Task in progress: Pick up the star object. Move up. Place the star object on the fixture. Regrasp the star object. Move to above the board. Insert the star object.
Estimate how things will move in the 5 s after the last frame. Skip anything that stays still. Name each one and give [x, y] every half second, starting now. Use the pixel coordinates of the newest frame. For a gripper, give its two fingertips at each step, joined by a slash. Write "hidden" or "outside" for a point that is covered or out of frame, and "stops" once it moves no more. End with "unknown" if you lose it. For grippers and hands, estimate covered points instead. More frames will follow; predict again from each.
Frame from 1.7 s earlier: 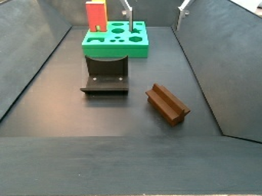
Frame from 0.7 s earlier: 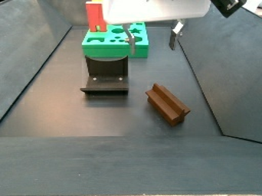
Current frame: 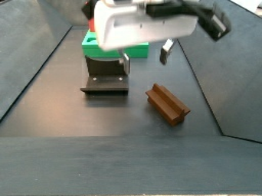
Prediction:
brown star-shaped peg: [167, 104] [167, 104] [167, 104] [167, 104] [168, 105] [168, 106] [169, 106] [171, 101] [175, 84] [179, 62] [172, 37]
gripper: [129, 71]/[160, 64] [137, 89]/[165, 79] [142, 103]/[169, 92] [147, 108]/[173, 97] [148, 110]/[174, 98] [156, 106]/[168, 101] [156, 107]/[168, 102] [157, 102]/[169, 96] [158, 87]/[171, 82] [162, 65]/[176, 60] [151, 33]/[168, 31]

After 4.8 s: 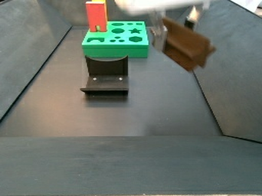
brown star-shaped peg: [183, 43] [155, 28] [128, 12] [113, 13] [105, 18] [104, 21] [106, 32] [107, 55] [106, 66] stops
gripper: [163, 47]/[179, 43] [135, 17]/[153, 18] [117, 8]/[135, 11] [104, 12]/[121, 14] [96, 19]/[112, 20] [97, 17]/[113, 18] [98, 26]/[113, 26] [99, 53]/[113, 53] [98, 63]/[111, 63] [90, 62]/[119, 62] [85, 44]/[117, 44]

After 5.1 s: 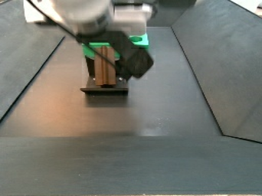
gripper: [84, 39]/[117, 40] [82, 15]/[117, 14] [86, 4]/[120, 4] [86, 7]/[120, 5] [85, 8]/[120, 6] [86, 7]/[122, 6] [86, 6]/[122, 4] [85, 6]/[122, 2] [89, 25]/[124, 22] [93, 50]/[124, 47] [93, 62]/[123, 60]

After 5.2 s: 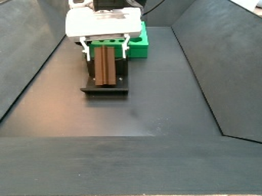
brown star-shaped peg: [105, 66] [107, 65] [102, 48] [96, 26] [91, 8] hidden hidden hidden hidden hidden hidden
gripper: [93, 62]/[123, 60] [101, 61]/[115, 60] [95, 45]/[110, 44] [89, 21]/[105, 20] outside outside outside outside outside outside outside

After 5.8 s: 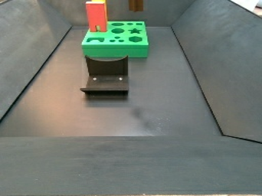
brown star-shaped peg: [136, 0] [136, 4] [136, 7] [135, 10] [134, 15] [135, 17] [134, 17] [133, 17] [135, 18] stops
gripper: outside outside outside [129, 3]/[137, 4] [128, 9]/[135, 11] [129, 12]/[136, 13] stops

